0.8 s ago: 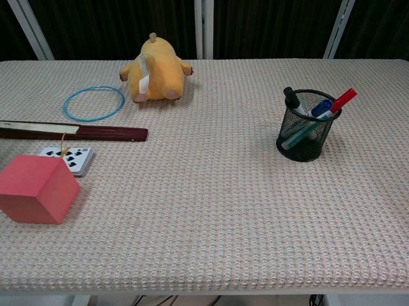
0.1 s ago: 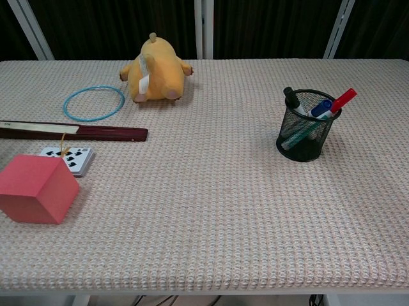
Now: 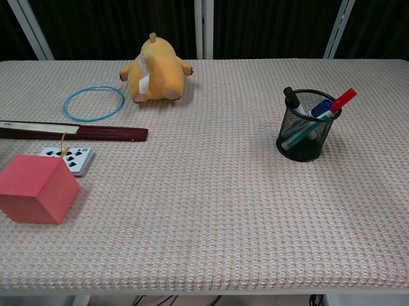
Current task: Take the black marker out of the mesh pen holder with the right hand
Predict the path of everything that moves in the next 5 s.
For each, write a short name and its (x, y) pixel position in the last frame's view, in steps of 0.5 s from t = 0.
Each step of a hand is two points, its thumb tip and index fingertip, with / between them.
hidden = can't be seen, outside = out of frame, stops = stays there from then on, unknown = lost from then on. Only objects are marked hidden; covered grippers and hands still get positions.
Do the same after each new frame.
black-capped white marker: (301, 113) (301, 113) (301, 113) (301, 113) (301, 113) (301, 114) (301, 114) (301, 114) (299, 99) (316, 40) (344, 70)
right robot hand: outside (348, 69)/(330, 18) (317, 87)/(303, 51) (293, 102)/(284, 82) (291, 104)/(286, 94) (291, 105)/(285, 95) (293, 107)/(288, 96) (293, 103)/(289, 93) (293, 86)/(290, 77) (322, 20)/(318, 11) (344, 56)/(342, 47)

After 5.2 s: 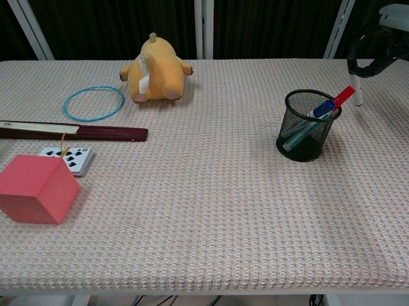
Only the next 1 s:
black-capped white marker: (355, 82) (312, 114) (311, 117)
right robot hand: (353, 70)/(351, 62) (316, 86)/(307, 36) outside

